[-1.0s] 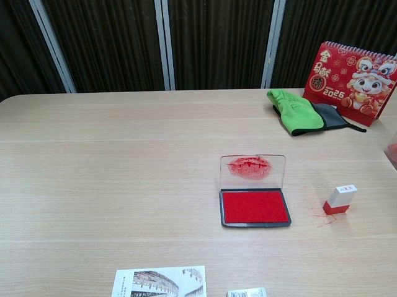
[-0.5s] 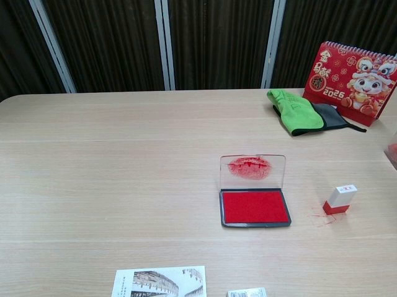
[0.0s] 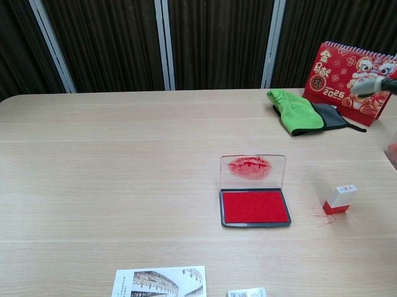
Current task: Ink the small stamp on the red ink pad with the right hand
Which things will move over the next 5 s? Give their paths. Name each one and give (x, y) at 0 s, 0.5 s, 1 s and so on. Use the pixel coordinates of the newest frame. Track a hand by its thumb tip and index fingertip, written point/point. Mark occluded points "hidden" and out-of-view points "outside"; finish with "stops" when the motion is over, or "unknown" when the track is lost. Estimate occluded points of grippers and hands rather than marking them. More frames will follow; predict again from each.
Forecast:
small white stamp with red base: (339, 200) (339, 200) (339, 200) (339, 200) (338, 198) (326, 190) (284, 184) (261, 188) (260, 197) (262, 202) (267, 190)
right robot hand: (352, 91)/(359, 95) (354, 198)/(323, 158) (343, 202)/(319, 177) (345, 201)/(330, 185) (342, 197)/(333, 186) (330, 190)/(322, 179) (286, 185)/(278, 174) (263, 189)/(255, 178) (261, 197)/(254, 187) (262, 203)/(255, 193) (269, 191)/(261, 181)

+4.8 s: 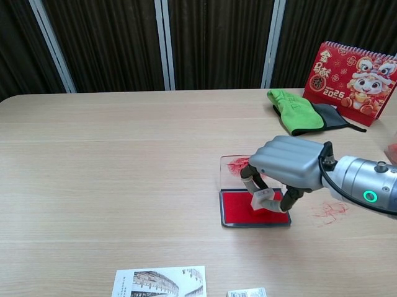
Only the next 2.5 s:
small white stamp with red base: (262, 202) (275, 172) (308, 180) (335, 188) stops
right robot hand: (262, 204)/(254, 194) (278, 172)/(270, 161) (310, 180)/(304, 170) (337, 187)/(330, 178) (342, 189)/(323, 174) (354, 168)/(334, 149)

